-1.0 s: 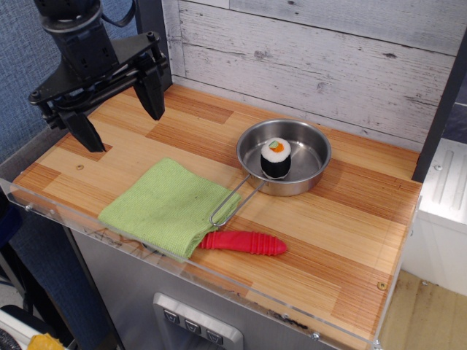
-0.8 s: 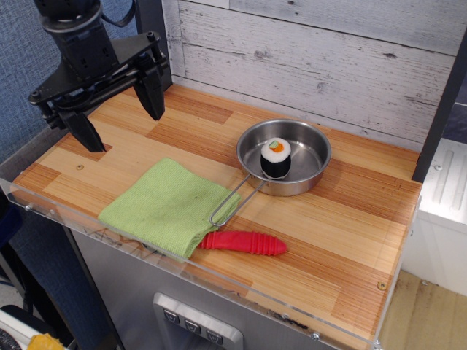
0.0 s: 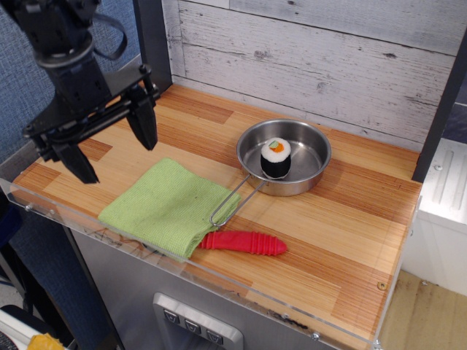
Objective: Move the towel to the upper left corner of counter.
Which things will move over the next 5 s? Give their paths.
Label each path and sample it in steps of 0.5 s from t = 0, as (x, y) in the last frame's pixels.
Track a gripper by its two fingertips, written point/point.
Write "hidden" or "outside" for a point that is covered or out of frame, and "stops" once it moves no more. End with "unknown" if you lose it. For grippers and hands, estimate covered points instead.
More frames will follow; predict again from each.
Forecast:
green towel: (169, 207) (169, 207) (169, 207) (169, 206) (169, 197) (164, 165) (158, 136) (157, 125) stops
black robot gripper: (92, 182)/(151, 149) (109, 199)/(162, 166) (135, 209)/(182, 179) (145, 220)/(191, 193) (147, 214)/(188, 189) (143, 181)/(180, 158) (140, 151)/(174, 128) (139, 138)/(170, 116) (139, 135)/(171, 110) (125, 106)/(157, 78) (97, 66)/(131, 31)

